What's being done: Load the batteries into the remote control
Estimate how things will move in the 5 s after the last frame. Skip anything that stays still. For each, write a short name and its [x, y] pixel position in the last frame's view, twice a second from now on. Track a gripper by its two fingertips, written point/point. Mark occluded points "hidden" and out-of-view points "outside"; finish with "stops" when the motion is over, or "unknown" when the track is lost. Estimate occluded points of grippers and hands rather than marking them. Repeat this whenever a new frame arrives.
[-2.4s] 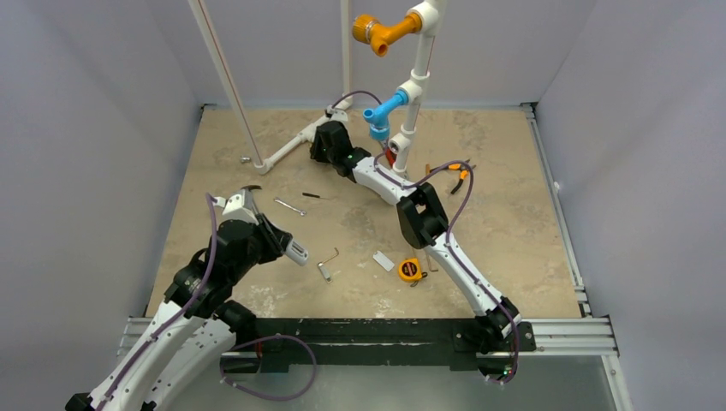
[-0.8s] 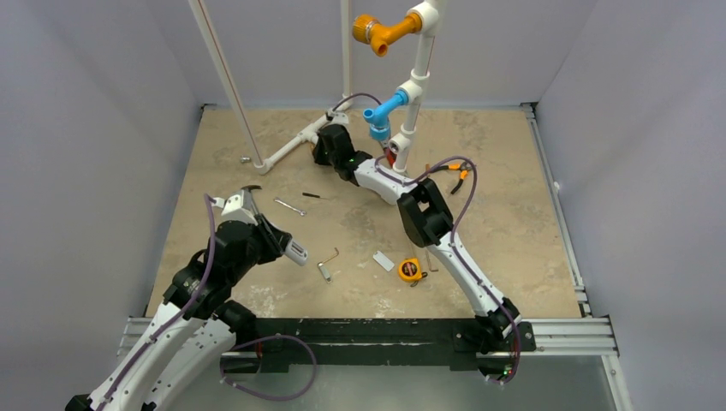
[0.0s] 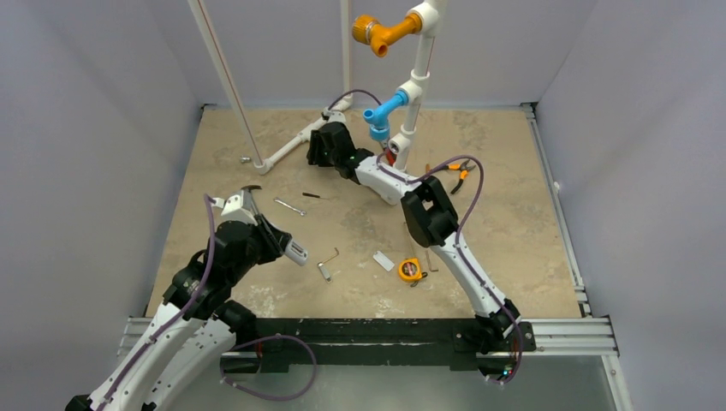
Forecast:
orange battery: hidden hidden hidden hidden hidden [313, 148] [314, 149] [318, 154] [323, 160] stops
robot's right gripper: [309, 156]/[321, 156] [312, 155]/[324, 155] [310, 152]/[322, 153] [310, 151]/[320, 152] [316, 151]/[320, 152] [317, 153]/[319, 153] [318, 153]/[320, 154] [322, 157]/[324, 157] [330, 164]/[333, 164] [320, 160]/[325, 159] [307, 152]/[315, 151]

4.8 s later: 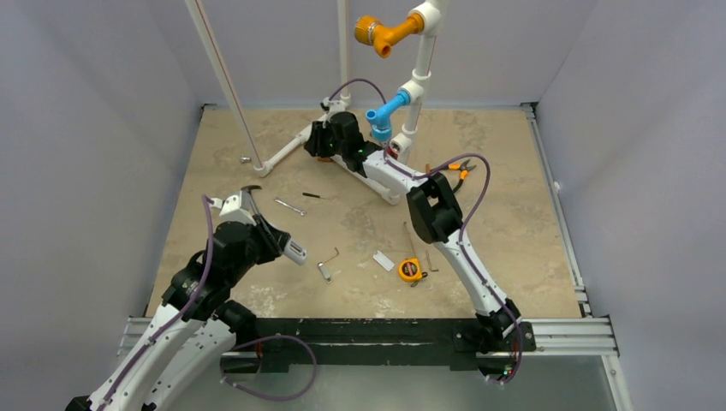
robot's left gripper: [281, 236]/[287, 234] [281, 236]/[287, 234] [281, 236]/[287, 234] [283, 237]/[289, 235] [283, 237]/[289, 235] [285, 237]/[291, 236] [284, 237]/[291, 235] [286, 238]/[292, 236] [292, 235]/[298, 233] stops
robot's right gripper: [306, 147]/[313, 145] [309, 154]/[317, 153] [315, 157]/[322, 156] [322, 166]/[329, 163] [326, 173]/[333, 169] [330, 179]/[337, 175] [323, 177]/[331, 172] [328, 177]/[329, 176] [350, 206]/[352, 205] [363, 240]/[368, 237] [366, 242]/[368, 241]

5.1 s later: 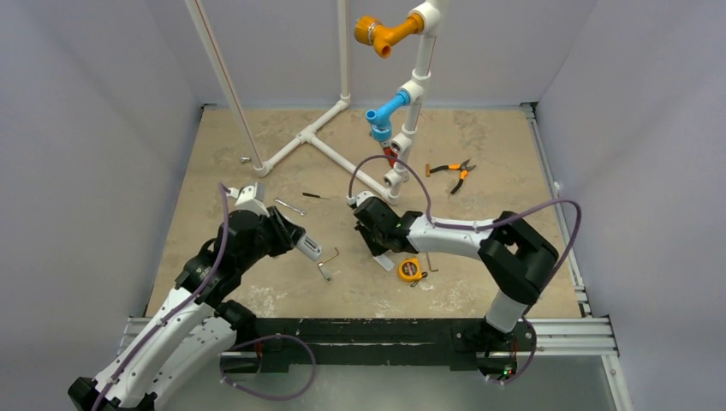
white remote control: [299, 238] [318, 232] [336, 228] [341, 230] [343, 231] [343, 232] [341, 227] [336, 209] [336, 211] [346, 229] [349, 225]
orange battery: hidden hidden [391, 216] [385, 224] [382, 231] [383, 236] [384, 232] [381, 218] [378, 210] [385, 195] [386, 195]
robot's left gripper: [296, 231]/[303, 229] [316, 223]/[321, 223] [335, 219]/[337, 224] [341, 221]/[343, 226] [342, 223]/[344, 229] [342, 223]/[343, 229] [342, 220]/[343, 227] [334, 201]/[338, 202] [331, 202]/[335, 203] [346, 218]/[346, 224] [351, 216]/[353, 222]
robot's right gripper: [372, 245]/[374, 244] [385, 233]/[387, 231] [392, 219]/[393, 217] [387, 226]/[388, 224] [381, 235]/[382, 232] [383, 239]/[383, 236] [386, 236]/[387, 233] [384, 223]/[385, 220] [379, 212]/[380, 210] [386, 199]/[388, 197] [388, 199]/[389, 197]

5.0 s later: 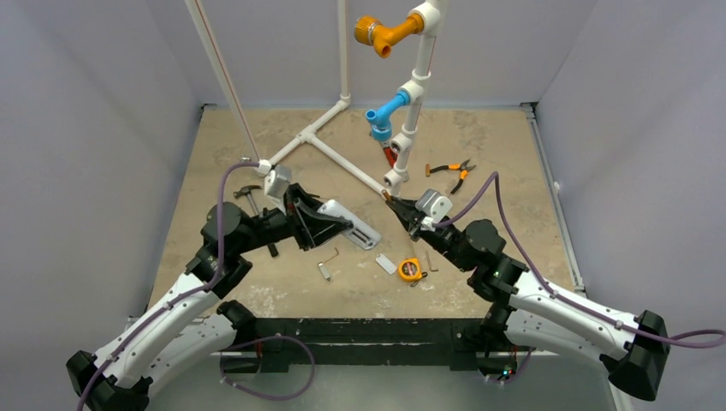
white remote control: [349, 225] [351, 226] [353, 226] [354, 227] [352, 226] [352, 226] [352, 226] [355, 228] [362, 235] [364, 246] [360, 257]
orange battery: [386, 195] [376, 205] [367, 215] [359, 224] [360, 225] [360, 226] [361, 227] [364, 231] [369, 240] [370, 253] [366, 266]
robot's left gripper: [351, 215]/[353, 220] [350, 213]/[355, 212] [350, 218]/[354, 215] [350, 219]/[354, 216] [348, 218]/[352, 215] [348, 218]/[352, 215] [349, 218]/[352, 215] [351, 219]/[354, 216] [360, 227]/[363, 224] [364, 238]/[366, 237] [361, 250]/[364, 250]
robot's right gripper: [388, 199]/[389, 197] [370, 208]/[371, 206] [360, 223]/[361, 221] [360, 228]/[362, 226] [362, 229]/[364, 226] [362, 231]/[365, 227] [361, 233]/[367, 224] [360, 231]/[368, 218] [372, 225]/[378, 213] [379, 247]/[383, 226] [378, 264]/[376, 247]

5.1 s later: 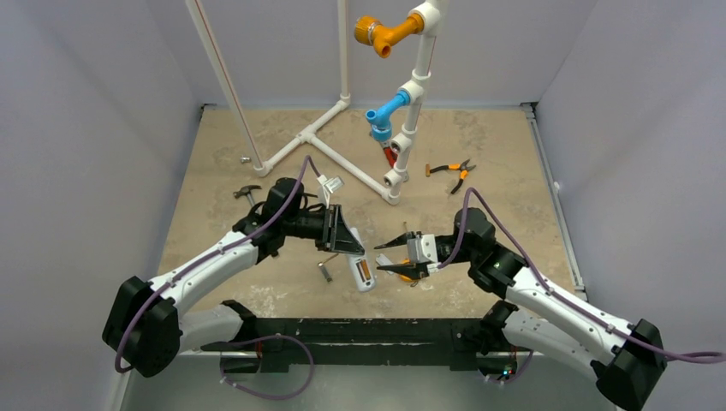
robot's right gripper: [377, 266]/[374, 249] [369, 263]/[366, 250] [366, 272]/[363, 262] [365, 273]/[362, 262] [368, 269]/[366, 262] [368, 271]/[365, 259] [366, 268]/[363, 255] [364, 267]/[361, 256] [364, 269]/[362, 259] stops

